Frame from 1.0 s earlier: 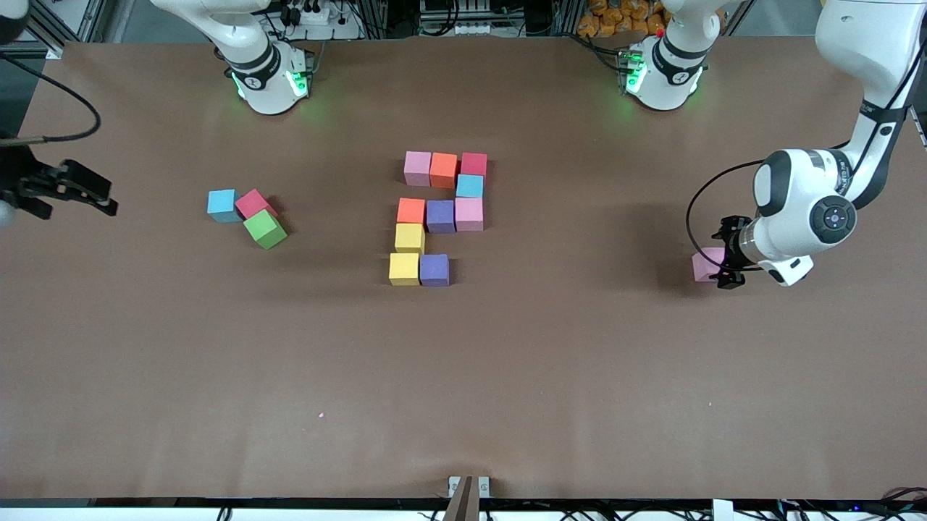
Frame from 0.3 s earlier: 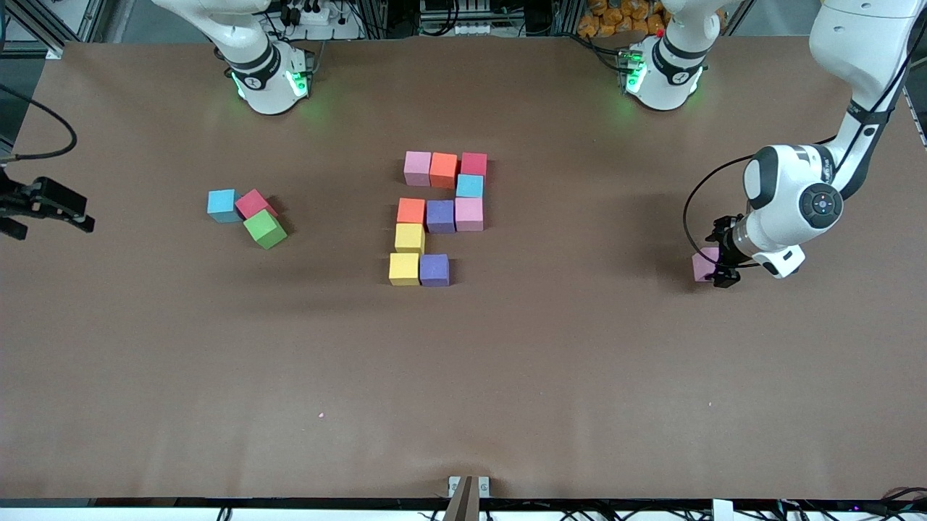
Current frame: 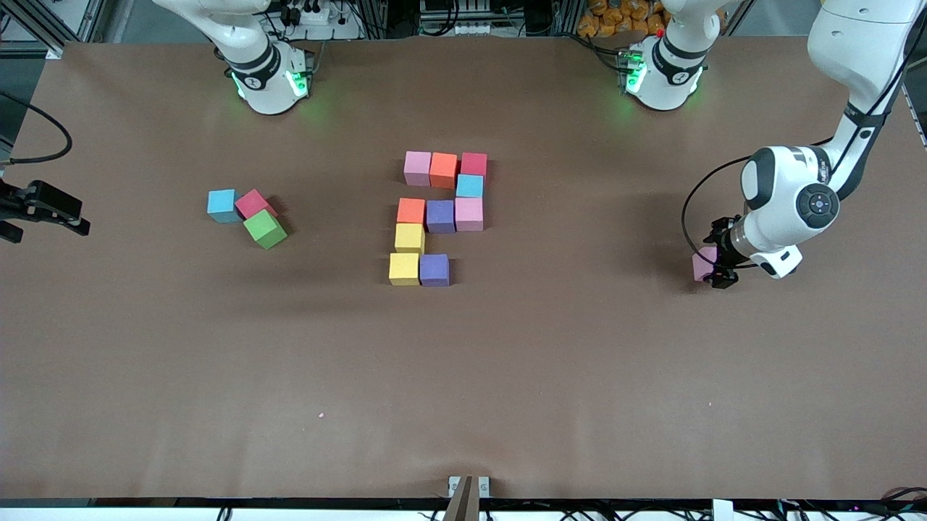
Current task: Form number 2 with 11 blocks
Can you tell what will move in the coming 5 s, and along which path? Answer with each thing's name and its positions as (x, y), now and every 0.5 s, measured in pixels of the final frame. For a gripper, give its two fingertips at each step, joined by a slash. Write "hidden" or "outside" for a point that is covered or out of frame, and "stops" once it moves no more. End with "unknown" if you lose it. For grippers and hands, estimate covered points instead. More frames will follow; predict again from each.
pink block: (707, 263) (707, 263) (708, 265) (672, 277) (611, 280) (545, 284) (497, 278) (474, 269) (468, 269) stops
robot's left gripper: (709, 279)/(707, 244) (710, 280)/(708, 244) (715, 278)/(713, 255) (676, 293)/(676, 268) (612, 296)/(615, 271) (541, 300)/(544, 275) (493, 292)/(495, 267) (471, 281)/(473, 257) (467, 282)/(469, 259) stops
robot's right gripper: (23, 237)/(86, 230) (26, 236)/(88, 229) (34, 231)/(95, 223) (36, 229)/(98, 221) (38, 229)/(99, 221) (44, 233)/(106, 223) (44, 233)/(106, 223) (36, 231)/(98, 222) stops

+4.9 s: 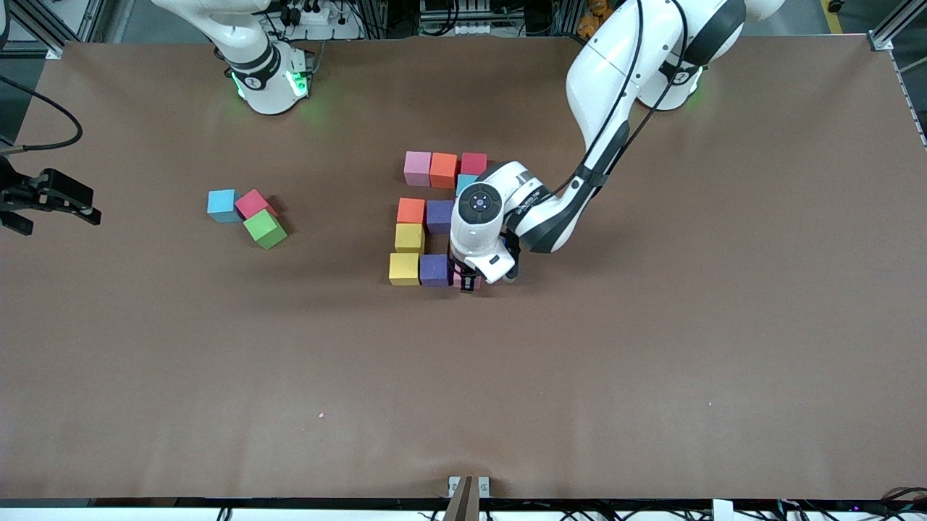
robot's left gripper: (466, 285)/(467, 262) (464, 285)/(466, 262) (464, 285)/(465, 261) (457, 289)/(460, 254) (471, 290)/(473, 252) (567, 324)/(566, 279) (682, 326)/(673, 277) (697, 266)/(703, 221) (702, 250)/(734, 217) (738, 217)/(792, 202) (759, 178)/(821, 173)
robot's right gripper: (34, 229)/(97, 219) (34, 228)/(96, 219) (34, 228)/(96, 219) (33, 228)/(95, 219) (33, 228)/(96, 219) (34, 228)/(96, 219) (23, 227)/(90, 219) (29, 228)/(95, 219) (32, 228)/(94, 219) (38, 235)/(98, 226) (66, 237)/(124, 229)

